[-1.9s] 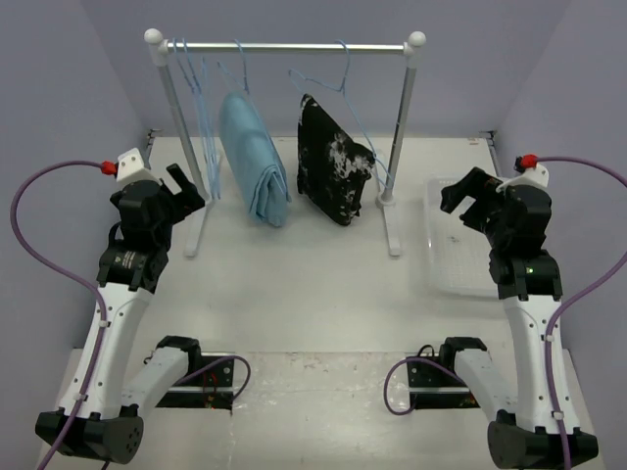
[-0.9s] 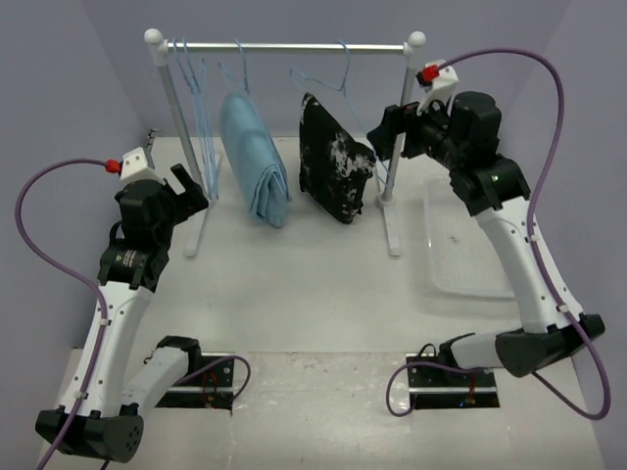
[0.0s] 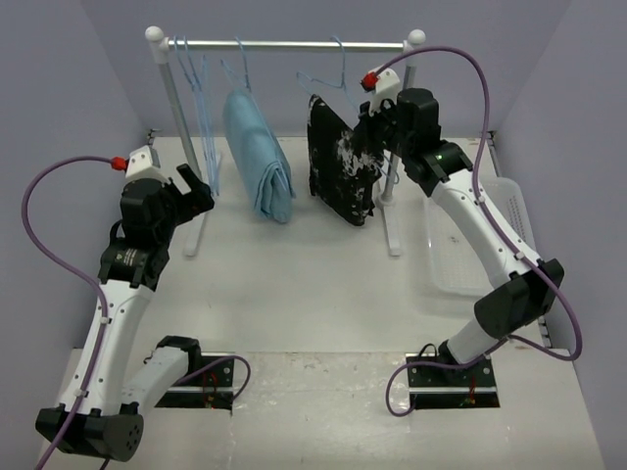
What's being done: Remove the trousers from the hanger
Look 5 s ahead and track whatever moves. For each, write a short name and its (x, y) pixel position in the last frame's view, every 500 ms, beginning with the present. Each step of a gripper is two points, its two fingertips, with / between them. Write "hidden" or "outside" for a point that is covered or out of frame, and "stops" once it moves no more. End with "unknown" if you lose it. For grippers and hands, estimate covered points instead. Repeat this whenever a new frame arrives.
black trousers with white blotches: (342, 163) (333, 136) (349, 158) (346, 188) (331, 220) (348, 212) (353, 233) (347, 232) (344, 235) (342, 238) (348, 240)
light blue wire hanger: (347, 115) (352, 87) (365, 114) (361, 147) (348, 172) (357, 171) (362, 190) (355, 204) (351, 209) (348, 211) (349, 201)
robot's left gripper: (172, 202)/(207, 188) (183, 183)/(218, 172) (233, 149)/(265, 152) (340, 146)/(373, 154) (348, 128)/(373, 130) (352, 130)/(362, 131) (364, 141)/(364, 141) (362, 157)/(362, 158) (358, 164)/(359, 165) (355, 168)/(355, 169) (349, 171)/(349, 171)
robot's right gripper: (355, 129)/(356, 128) (362, 102)/(362, 102) (372, 136)/(372, 136) (366, 167)/(366, 166) (353, 182)/(353, 182) (353, 181)/(354, 180) (340, 184)/(368, 168) (387, 195)/(422, 187) (334, 213)/(363, 208) (328, 219)/(351, 215) (332, 219)/(356, 215)

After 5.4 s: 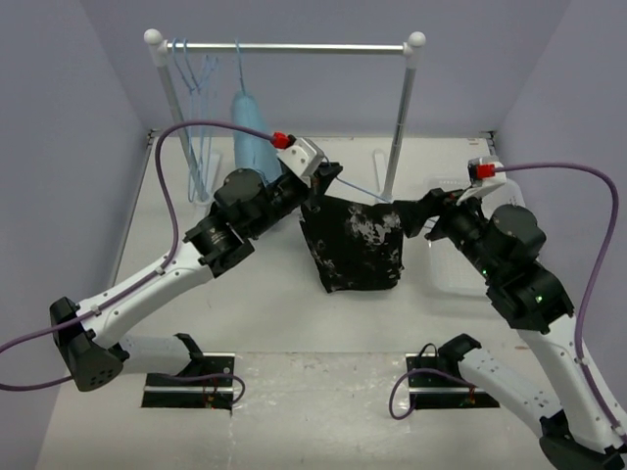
black trousers with white blotches: (355, 243) (322, 250) (313, 222) (310, 224) (318, 235) (328, 242) (321, 248) (318, 250) (320, 256) (316, 272) (303, 260)
light blue wire hanger: (350, 191) (330, 208) (318, 197) (318, 194) (319, 200) (317, 208) (317, 212) (317, 213) (321, 213) (315, 226) (307, 219)
robot's left gripper: (340, 164)/(340, 164) (346, 170)/(346, 171) (335, 161)/(336, 162) (337, 164)/(337, 165) (337, 164)/(337, 165) (335, 165)/(335, 166) (336, 174)/(336, 175) (336, 178)/(336, 178) (333, 180)/(333, 181) (327, 195)/(328, 196) (323, 191)/(323, 192)
robot's right gripper: (395, 200)/(424, 194) (396, 199)/(435, 192) (373, 248)/(405, 233) (344, 248)/(370, 220) (337, 277)/(355, 241) (325, 270)/(344, 234) (334, 281)/(351, 242) (332, 256)/(355, 227) (325, 257)/(352, 240) (351, 255)/(367, 240) (354, 272)/(365, 249)

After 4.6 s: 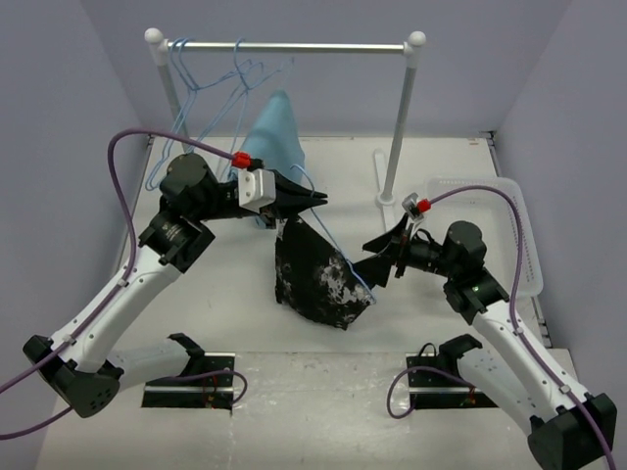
black trousers with white blotches: (315, 276) (302, 258) (320, 265) (317, 276) (316, 277) (333, 250) (355, 211) (372, 184) (433, 199) (451, 204) (454, 207)
light blue wire hanger: (313, 229) (306, 218) (311, 228) (310, 238) (310, 238) (315, 238) (328, 219) (330, 217) (326, 214) (324, 215) (321, 217)
robot's left gripper: (326, 197)/(326, 197) (327, 194)/(327, 195) (330, 214)/(330, 215) (327, 228)/(327, 229) (326, 230)/(325, 231) (324, 219)/(324, 220) (328, 202)/(328, 203) (325, 203)/(325, 203) (309, 200)/(309, 200) (308, 202)/(308, 202) (302, 204)/(303, 205)
robot's right gripper: (351, 266)/(363, 246) (354, 264)/(368, 243) (353, 259)/(367, 229) (347, 239)/(351, 198) (333, 246)/(330, 216) (341, 219)/(341, 218) (363, 177)/(364, 176) (419, 117)/(420, 116) (461, 162)/(462, 162) (492, 171)/(493, 171) (496, 188)/(497, 188)

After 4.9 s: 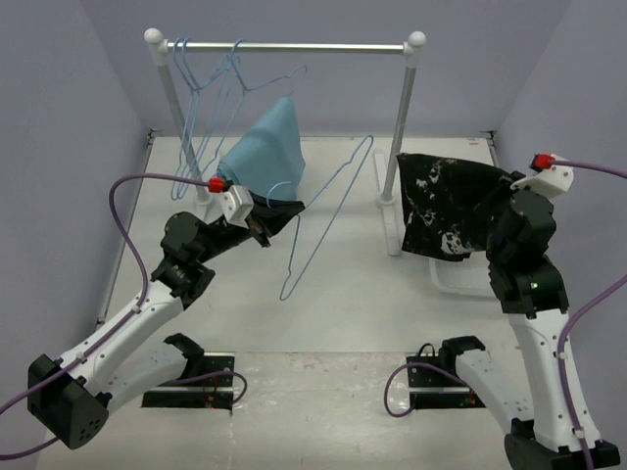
black trousers with white blotches: (455, 204) (451, 223) (454, 234) (455, 235) (471, 219) (465, 206) (460, 202) stops
light blue wire hanger: (321, 216) (318, 220) (318, 222) (318, 225) (315, 223) (313, 210) (318, 158) (323, 121) (329, 116) (332, 89) (325, 106)
white plastic basket: (482, 237) (460, 241) (459, 246) (461, 245) (476, 236) (473, 214) stops
robot's left gripper: (303, 204)/(303, 204) (299, 209)/(300, 210) (299, 210)/(300, 211) (303, 210)/(303, 211) (302, 207)/(302, 208) (301, 193)/(302, 194) (309, 139)/(309, 140) (323, 88)/(323, 89) (329, 99)/(330, 99) (333, 61)/(334, 62) (329, 72)/(341, 79)
robot's right gripper: (495, 183)/(497, 183) (483, 204)/(503, 224) (483, 191)/(511, 220) (393, 227)/(428, 237) (420, 251)/(428, 252) (427, 238)/(435, 236) (419, 214)/(456, 214) (416, 211)/(453, 212) (417, 216)/(453, 217) stops

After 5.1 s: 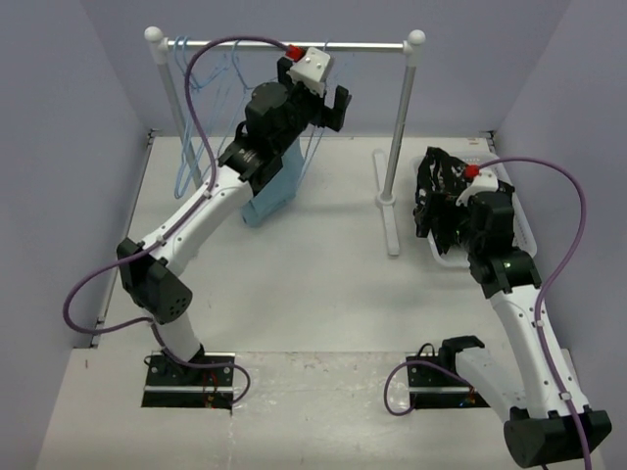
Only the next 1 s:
robot's left gripper: (315, 79)/(351, 98) (269, 153)/(308, 169) (242, 217)/(279, 224)
robot's right gripper: (418, 217)/(454, 219) (421, 218)/(457, 223) (420, 231)/(453, 240)

